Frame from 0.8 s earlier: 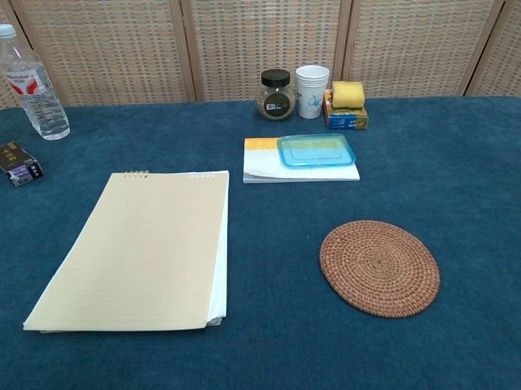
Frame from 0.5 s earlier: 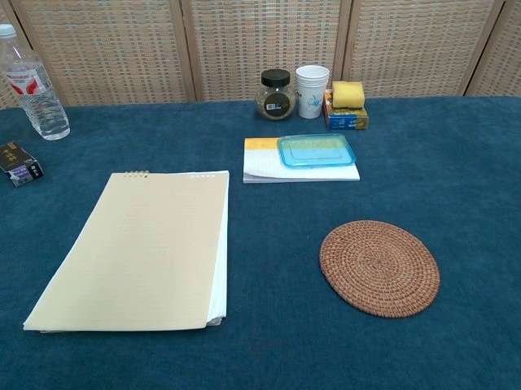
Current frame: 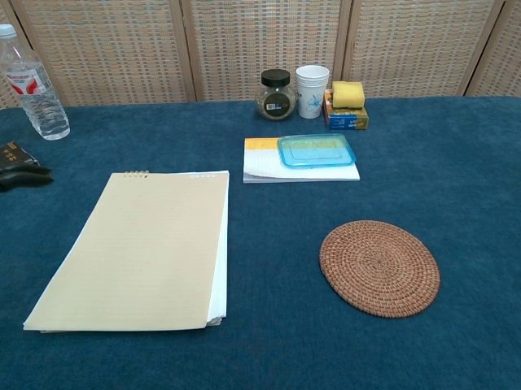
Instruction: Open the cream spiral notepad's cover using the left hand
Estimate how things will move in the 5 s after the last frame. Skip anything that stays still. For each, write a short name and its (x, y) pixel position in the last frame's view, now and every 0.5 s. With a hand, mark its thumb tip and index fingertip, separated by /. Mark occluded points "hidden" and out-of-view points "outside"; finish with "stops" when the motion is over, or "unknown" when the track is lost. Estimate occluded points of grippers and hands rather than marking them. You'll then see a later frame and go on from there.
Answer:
cream spiral notepad: (145, 253) (145, 253) (145, 252) (148, 248) (150, 244) (152, 241) (154, 233) (155, 227) (153, 232) (147, 272) (149, 288)
left robot hand: (0, 272)/(54, 180) (52, 318)/(114, 221) (84, 333)/(145, 241) (93, 326)/(149, 238) (94, 317)/(149, 230) (97, 306)/(149, 221) (109, 276)/(154, 198) (124, 225)/(162, 157) (121, 227)/(136, 198) (82, 278)/(94, 267) (85, 228)/(97, 213)

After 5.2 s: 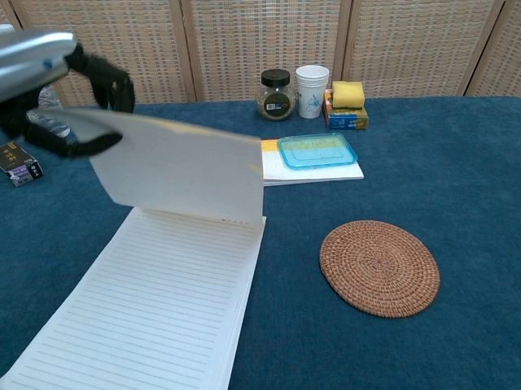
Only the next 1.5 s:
cream spiral notepad: (155, 267) (168, 210) (169, 265) (169, 265)
left robot hand: (122, 136)/(125, 124) (170, 88)/(197, 8) (168, 46)/(195, 0) outside

